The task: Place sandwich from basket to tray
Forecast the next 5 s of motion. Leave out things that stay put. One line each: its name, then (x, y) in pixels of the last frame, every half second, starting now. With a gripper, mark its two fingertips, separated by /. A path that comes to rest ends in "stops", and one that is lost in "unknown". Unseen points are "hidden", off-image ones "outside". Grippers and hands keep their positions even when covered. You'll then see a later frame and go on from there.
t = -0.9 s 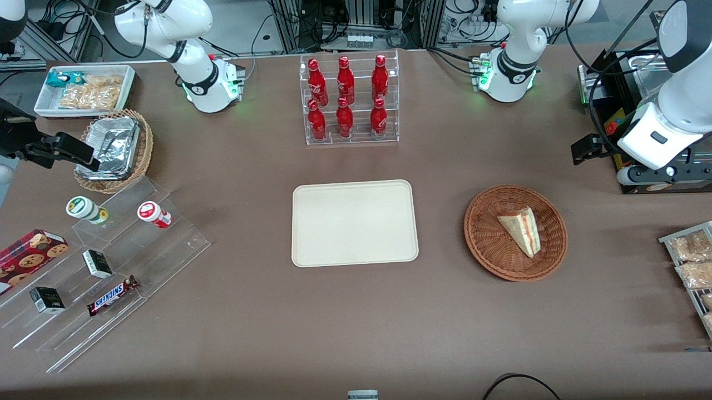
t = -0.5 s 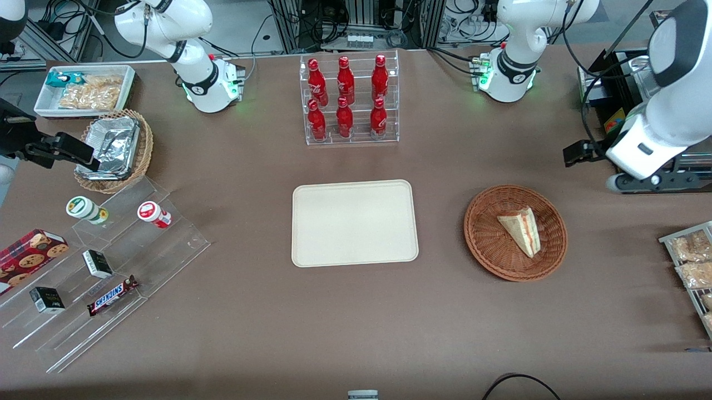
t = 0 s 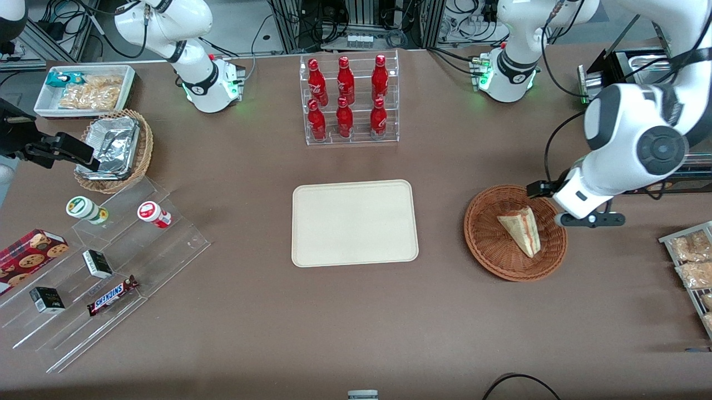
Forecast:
wrapped triangular sandwich: (521, 230) (521, 230) (521, 230) (521, 230) (521, 233) (500, 229) (446, 226) (394, 223) (365, 223) (359, 227) (356, 226)
gripper: (533, 195)/(569, 195) (517, 207)/(548, 203) (516, 221)/(540, 204) (509, 229)/(530, 213) (516, 225)/(523, 221) (503, 215)/(508, 214) (445, 209)/(450, 208) (392, 207)/(396, 206) (358, 206)/(363, 205) (357, 215)/(361, 214) (353, 213)/(359, 212)

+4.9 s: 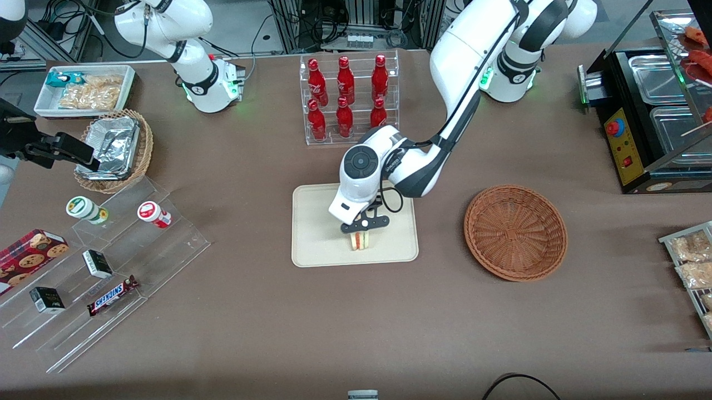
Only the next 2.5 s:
gripper: (355, 215)/(360, 214) (343, 214)/(363, 210) (348, 205)/(380, 199) (394, 215)/(428, 206) (464, 212)/(501, 207) (524, 185)/(563, 186)

